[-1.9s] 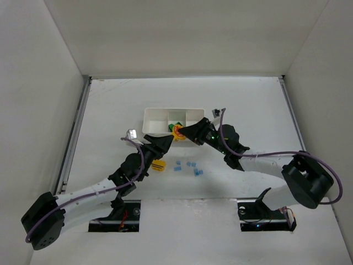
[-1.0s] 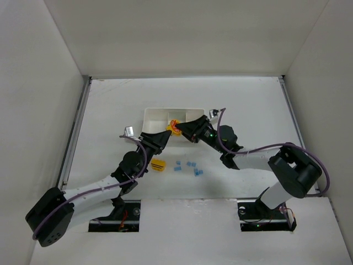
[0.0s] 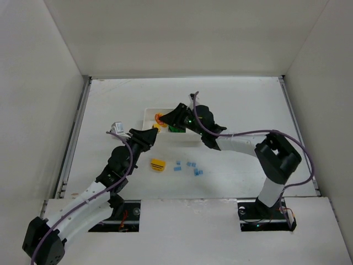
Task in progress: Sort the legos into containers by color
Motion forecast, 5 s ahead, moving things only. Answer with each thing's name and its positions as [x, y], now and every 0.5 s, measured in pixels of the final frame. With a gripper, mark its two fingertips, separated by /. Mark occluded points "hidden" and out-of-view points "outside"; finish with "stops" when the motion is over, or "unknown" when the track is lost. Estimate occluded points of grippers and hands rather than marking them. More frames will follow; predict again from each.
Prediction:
round yellow lego with red pattern: [161, 119] [157, 129] hidden [162, 131] stops
small yellow lego brick: [156, 128] [152, 126] [153, 118] hidden [150, 130] stops
yellow lego with black stripes: [158, 167] [158, 167] [158, 167] [158, 167] [158, 167] [157, 166] [159, 163] [161, 153] stops
long plain yellow lego: [159, 162] [159, 162] [159, 162] [159, 162] [159, 162] [158, 162] [161, 160] [164, 150] stops
robot's left gripper: [152, 130]/[156, 128] [148, 129]/[152, 126] [149, 122]/[154, 120] [146, 120]/[156, 116] [141, 137]/[152, 132] [141, 158]/[149, 154] [142, 159]/[150, 153] [152, 153]/[157, 147] [155, 150]/[159, 145] [155, 152]/[159, 146] [157, 149]/[160, 146]
robot's right gripper: [161, 118]/[164, 119] [156, 117]/[164, 120] [177, 124]/[181, 125] [169, 148]/[179, 146] [154, 171]/[165, 161] [155, 168]/[166, 160] [158, 166]/[165, 161] [162, 153]/[168, 151] stops

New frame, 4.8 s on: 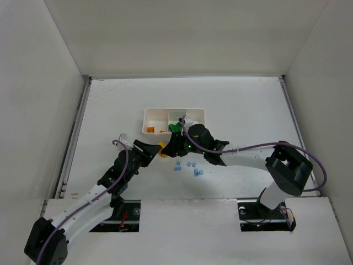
yellow lego with black stripes: [162, 151] [162, 150] [164, 154] [167, 153] [168, 152] [169, 152] [168, 152] [169, 152] [168, 149] [164, 145] [145, 128]
long plain yellow lego: [165, 147] [165, 146] [167, 150] [170, 148] [171, 148] [172, 148] [172, 148] [172, 147] [179, 139] [176, 131] [161, 119]
robot's left gripper: [156, 151]/[160, 146] [157, 149]/[160, 145] [159, 152]/[161, 149] [164, 148]/[165, 146] [165, 149]/[166, 147] [164, 149]/[165, 146] [164, 148]/[165, 146] [164, 147]/[165, 145] [167, 150]/[167, 148] [160, 144]/[161, 143] [140, 129]/[140, 126]
robot's right gripper: [162, 151]/[168, 149] [162, 151]/[168, 149] [168, 152]/[177, 148] [168, 151]/[172, 150] [168, 150]/[170, 150] [172, 148]/[173, 148] [171, 149]/[172, 149] [172, 148]/[172, 149] [178, 144]/[178, 144] [180, 133]/[180, 134] [161, 118]/[165, 118]

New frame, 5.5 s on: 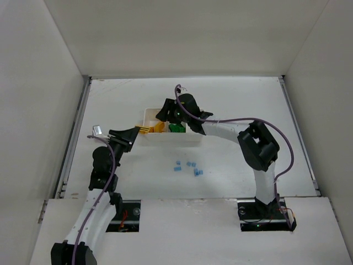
yellow lego with black stripes: [142, 129] [154, 125] [157, 124] hidden [158, 122] stops
small light blue lego: [178, 163] [178, 163] [178, 163] [178, 163] hidden hidden hidden hidden [196, 130] hidden hidden
robot's left gripper: [137, 131]/[138, 127] [146, 127]/[149, 124] [151, 120]/[157, 118] [149, 122]/[159, 119] [152, 132]/[161, 131] [146, 149]/[154, 147] [154, 156]/[163, 156] [163, 162]/[174, 165] [170, 163]/[179, 166] [176, 166]/[182, 170] [181, 165]/[185, 168]
robot's right gripper: [157, 116]/[165, 118] [171, 118]/[176, 118] [188, 139]/[191, 138] [182, 155]/[188, 154] [175, 161]/[181, 159] [178, 162]/[184, 160] [179, 158]/[181, 158] [191, 122]/[194, 122] [188, 120]/[199, 119] [190, 120]/[201, 119] [192, 121]/[202, 120]

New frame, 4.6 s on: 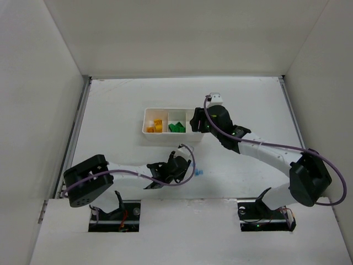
robot's left gripper: [178, 165]/[184, 169] [181, 166]/[184, 168] [179, 167]/[182, 168] [179, 157]/[182, 159] [190, 122]/[193, 123] [190, 118]/[198, 119] [174, 128]/[181, 128] [169, 152]/[175, 153] [170, 153]/[176, 154] [168, 154]/[176, 155] [170, 161]/[179, 162]
robot's right gripper: [191, 121]/[202, 120] [192, 121]/[202, 120] [193, 122]/[203, 121] [198, 124]/[209, 124] [211, 137]/[217, 137] [203, 145]/[210, 145] [192, 156]/[196, 155] [191, 164]/[197, 162] [192, 164]/[196, 163] [192, 163]/[194, 162] [196, 142]/[199, 142]

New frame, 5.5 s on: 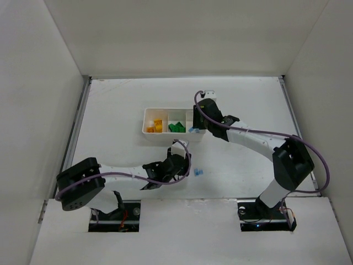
small light blue lego: [201, 172] [201, 172] [201, 172] [201, 172] hidden hidden hidden hidden [195, 130] hidden hidden
robot's left gripper: [181, 160]/[190, 163] [185, 160]/[192, 163] [188, 160]/[191, 162] [190, 135]/[193, 135] [192, 122]/[195, 123] [190, 121]/[198, 122] [175, 147]/[182, 148] [178, 162]/[186, 163] [186, 167]/[195, 170] [193, 168]/[203, 171] [195, 168]/[201, 170]
robot's right gripper: [194, 121]/[202, 121] [200, 125]/[208, 125] [204, 151]/[209, 151] [205, 170]/[207, 169] [203, 177]/[208, 176] [202, 178]/[209, 176] [198, 172]/[202, 171] [203, 143]/[205, 142] [194, 119]/[202, 119] [200, 126]/[209, 126] [206, 134]/[214, 134]

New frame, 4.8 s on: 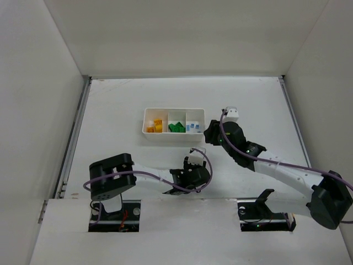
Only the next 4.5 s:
small light blue lego: hidden hidden hidden [195, 165] [195, 165] hidden hidden hidden [189, 123] [189, 123]
robot's left gripper: [194, 169]/[201, 171] [197, 168]/[201, 169] [196, 162]/[200, 163] [186, 128]/[190, 127] [190, 120]/[198, 121] [171, 114]/[189, 113] [137, 132]/[157, 127] [126, 146]/[144, 137] [123, 152]/[140, 142] [117, 157]/[133, 144]
robot's right gripper: [205, 132]/[214, 132] [207, 139]/[215, 140] [209, 139]/[215, 140] [201, 159]/[208, 158] [196, 170]/[205, 168] [192, 166]/[198, 165] [194, 162]/[196, 161] [196, 118]/[199, 118] [192, 118]/[199, 118] [217, 125]/[235, 129]

